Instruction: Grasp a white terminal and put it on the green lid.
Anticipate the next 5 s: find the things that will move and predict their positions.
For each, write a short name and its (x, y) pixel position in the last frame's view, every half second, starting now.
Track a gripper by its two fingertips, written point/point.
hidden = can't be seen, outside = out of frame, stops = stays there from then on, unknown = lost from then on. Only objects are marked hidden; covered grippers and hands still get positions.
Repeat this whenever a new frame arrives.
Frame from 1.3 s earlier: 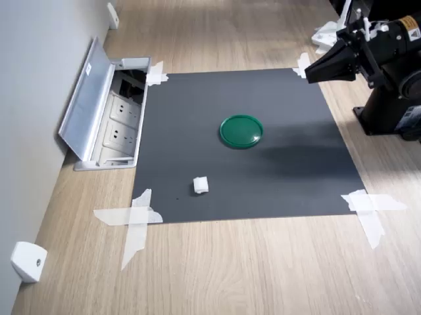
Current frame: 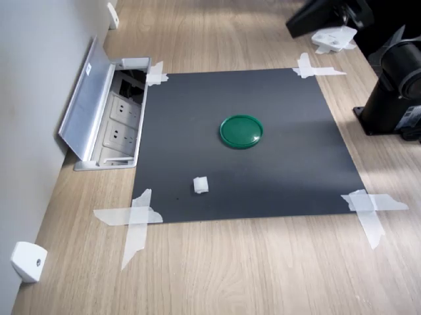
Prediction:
white terminal block: (201, 185) (201, 185) (201, 185) (201, 185) (201, 185) (201, 185) (201, 185) (191, 183) (223, 121) (240, 120) (239, 128)
black robot gripper: (287, 25)/(292, 36) (243, 40)/(251, 47) (215, 81)/(239, 93) (197, 122)/(230, 129) (181, 161)/(221, 162) (182, 178)/(219, 177) (187, 189)/(218, 186) (182, 185)/(201, 185) (214, 124)/(232, 126) (231, 124)/(248, 126) (230, 127)/(248, 130)

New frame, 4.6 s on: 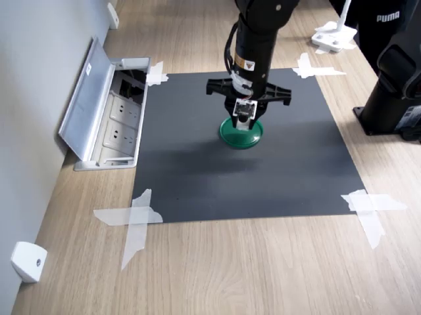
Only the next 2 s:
white terminal block: (243, 123) (237, 129) stops
black robot gripper: (234, 127)/(251, 129) (229, 127)/(247, 131) (217, 90)/(241, 101) (241, 3)/(246, 12) (291, 1)/(293, 11)

